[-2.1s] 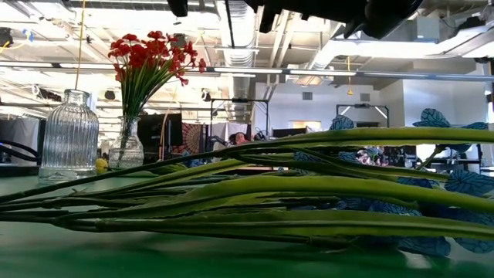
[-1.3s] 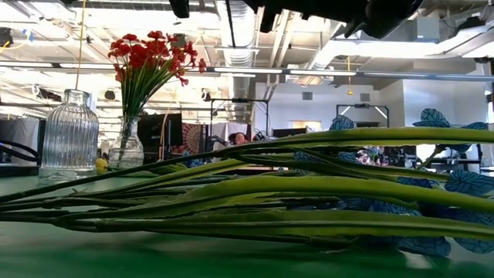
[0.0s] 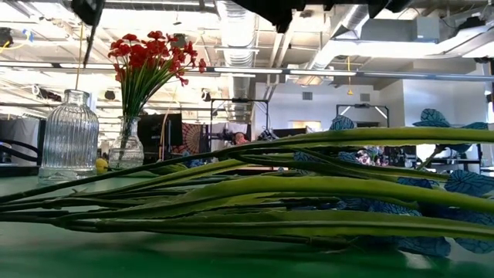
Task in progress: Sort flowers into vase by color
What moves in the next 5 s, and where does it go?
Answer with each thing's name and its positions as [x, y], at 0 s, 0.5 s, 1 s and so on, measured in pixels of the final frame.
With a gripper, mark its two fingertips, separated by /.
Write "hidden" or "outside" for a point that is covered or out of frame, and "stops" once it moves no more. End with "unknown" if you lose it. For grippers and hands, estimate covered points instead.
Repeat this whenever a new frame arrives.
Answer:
blue flower bunch: [97, 12] [101, 15] [106, 18] [103, 25] [96, 35] [89, 43] [83, 46] stops
blue flower bunch: [305, 189] [305, 189] [305, 189] [305, 189] [305, 189] [305, 189] [305, 189] [305, 189] [305, 189] [305, 189] [318, 186]
robot's left gripper: outside [106, 8]/[105, 7] [106, 34]/[106, 33] [103, 50]/[102, 49] [101, 45]/[91, 27] [71, 46]/[56, 13] [48, 65]/[33, 37] [43, 56]/[33, 41] [57, 64]/[53, 58] [67, 62]/[63, 57] [61, 63]/[55, 56]
robot's right gripper: outside outside outside outside outside/[231, 2] outside/[231, 3] outside/[231, 2] outside/[232, 9] outside/[235, 27] [260, 48]/[235, 78] [142, 108]/[143, 130]

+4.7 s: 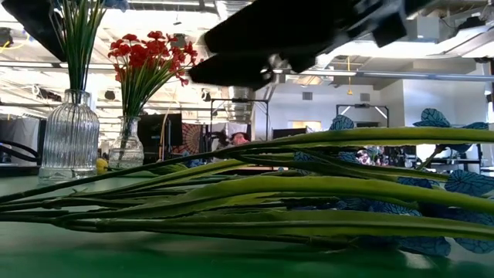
blue flower bunch: [305, 189] [327, 184] [349, 178] [353, 157] [286, 73] [278, 52] [270, 30] [262, 17] [256, 12] stops
robot's left gripper: [66, 63]/[61, 57] [61, 63]/[55, 56] [44, 64]/[35, 55] [40, 57]/[30, 47] outside outside outside [213, 22]/[211, 7] [206, 20]/[202, 3] [208, 28]/[204, 12] [210, 23]/[206, 7]
robot's right gripper: [206, 49]/[190, 81] [115, 139]/[126, 154] [215, 260]/[207, 227] [235, 147]/[235, 147] [251, 71]/[251, 70] [254, 45]/[253, 44] [243, 26]/[242, 25] [233, 14]/[232, 12] [231, 11]/[230, 9] stops

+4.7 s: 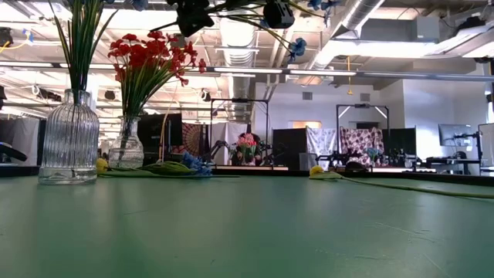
blue flower bunch: [255, 11] [253, 11] [252, 11] hidden hidden hidden hidden hidden hidden hidden [116, 17]
robot's left gripper: [211, 24]/[207, 8] [210, 20]/[207, 11] [209, 19]/[209, 19] [212, 24]/[212, 24] outside outside outside outside outside [127, 11]/[127, 11] [116, 29]/[116, 29]
robot's right gripper: [230, 8]/[229, 6] [228, 8]/[227, 6] [228, 9]/[227, 5] [235, 23]/[228, 0] [299, 21]/[292, 19] [325, 35]/[319, 36] [322, 42]/[317, 43] [314, 37]/[311, 40] [315, 28]/[312, 35] [319, 19]/[314, 28] [321, 14]/[315, 24]

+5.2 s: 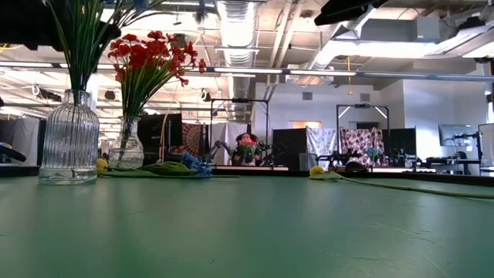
blue flower bunch: [79, 48] [84, 48] [88, 48] [92, 49] [93, 49] [89, 49] [86, 49] [83, 48] [81, 48] stops
blue flower bunch: [116, 17] [119, 21] [123, 24] [127, 27] [133, 29] [137, 32] [138, 33] [135, 30] [130, 27] [136, 34] [140, 42]
ribbed clear glass vase: [69, 139] [73, 139] [77, 140] [80, 140] [80, 140] [77, 140] [75, 140] [73, 139] [72, 139] stops
robot's left gripper: [117, 32]/[117, 32] [118, 39]/[118, 39] [114, 37]/[114, 37] [116, 47]/[116, 47] [118, 55]/[118, 55] [114, 58]/[114, 58] [113, 59]/[113, 59] [112, 58]/[112, 58] [110, 57]/[110, 57] [113, 60]/[109, 55] [116, 56]/[107, 44]
robot's right gripper: [321, 14]/[315, 24] [320, 15]/[314, 25] [319, 14]/[314, 24] [319, 14]/[314, 24] [314, 5]/[310, 18] [259, 4]/[266, 20] [210, 8]/[217, 31] [161, 27]/[174, 48] [160, 12]/[169, 26] [165, 19]/[166, 20] [165, 20]/[166, 20]

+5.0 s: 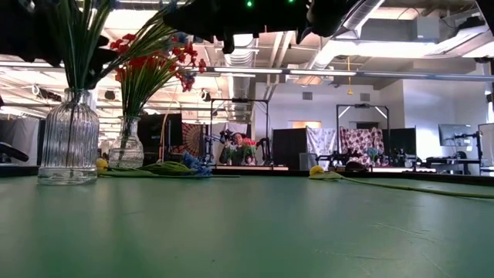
blue flower bunch: [140, 42] [142, 42] [143, 42] [144, 42] [144, 42] [144, 42] [144, 42] [144, 42] [138, 40] [131, 40] [122, 45]
robot's left gripper: [116, 56]/[107, 44] [116, 56]/[111, 45] [111, 43]/[107, 30] [102, 1]/outside outside [156, 11]/outside [155, 28]/[150, 18] [155, 28]/[152, 22] [152, 25]/[152, 25] [137, 16]/[137, 16] [115, 23]/[115, 23]
robot's right gripper: [165, 20]/[166, 20] [160, 14]/[161, 14] [156, 7]/[156, 7] [154, 4]/[154, 4] [154, 8]/[155, 8] [155, 10]/[155, 10] [155, 10]/[155, 10] [155, 10]/[155, 10] [155, 8]/[155, 9] [161, 18]/[162, 24] [177, 29]/[176, 37]

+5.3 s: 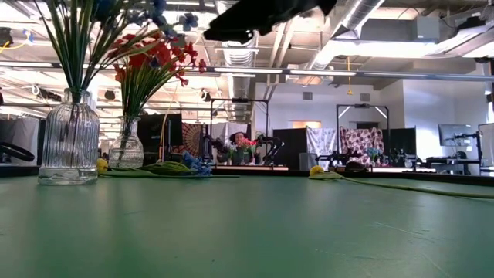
blue flower bunch: [72, 46] [66, 43] [67, 43] [67, 42] [67, 42] [67, 42] [66, 41] [64, 41] stops
blue flower bunch: [115, 49] [110, 56] [110, 56] [110, 56] [110, 56] [109, 55] [107, 53] [105, 51] [102, 49] stops
robot's left gripper: [102, 20]/[102, 20] [79, 39]/[79, 39] [84, 42]/[79, 37] [74, 23]/[59, 3] [42, 5]/outside [43, 7]/outside [42, 7]/outside [43, 7]/outside [52, 17]/outside [76, 1]/outside outside
robot's right gripper: [209, 27]/[204, 37] [236, 77]/[233, 85] [235, 80]/[232, 88] [235, 81]/[232, 88] [235, 81]/[232, 88] [187, 52]/[190, 67] [134, 63]/[142, 79] [99, 52]/[107, 69] [101, 59]/[103, 62] stops

